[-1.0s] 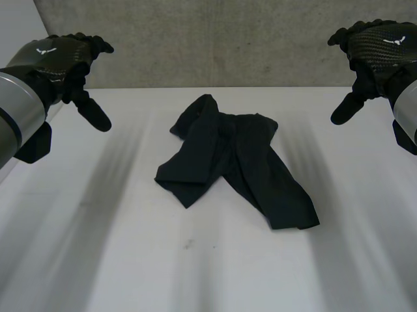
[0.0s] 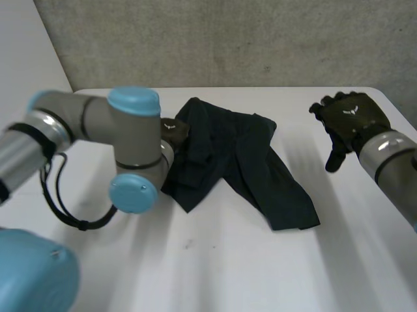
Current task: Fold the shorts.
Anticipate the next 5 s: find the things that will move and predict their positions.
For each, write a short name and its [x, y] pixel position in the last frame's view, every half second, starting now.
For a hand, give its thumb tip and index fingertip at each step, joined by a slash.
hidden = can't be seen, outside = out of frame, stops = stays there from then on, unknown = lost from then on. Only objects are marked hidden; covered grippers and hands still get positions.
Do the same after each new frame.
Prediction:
dark shorts: [237, 161] [219, 169] [203, 163] [200, 165] [186, 177] [164, 197] [173, 179] [193, 128] [207, 127] [209, 175] [210, 182]
left robot hand: [177, 150]/[186, 131] [151, 122]/[160, 103] [143, 104]/[153, 84] [132, 92]/[141, 73] [126, 90]/[135, 72] [123, 94]/[135, 77] [125, 101]/[137, 83] outside outside [124, 120]/[132, 93] [128, 186]/[140, 131]
right robot hand: [330, 169]/[311, 111] [271, 163]/[253, 131] [267, 153]/[246, 110] [258, 174]/[239, 141] [252, 173]/[236, 138] [248, 159]/[235, 111] [222, 153]/[206, 129] outside outside [272, 131]/[258, 98] [302, 201]/[284, 150]

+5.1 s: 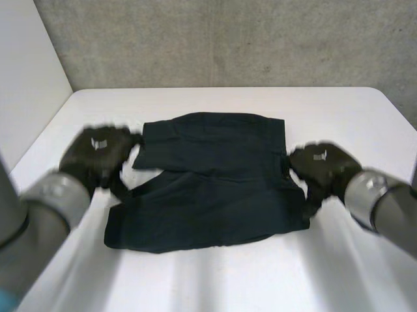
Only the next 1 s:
left robot hand: [129, 200]/[141, 139] [119, 272]/[136, 216] [120, 240]/[134, 201]
right robot hand: [308, 214]/[289, 160] [295, 241]/[275, 198] [296, 216]/[282, 189]

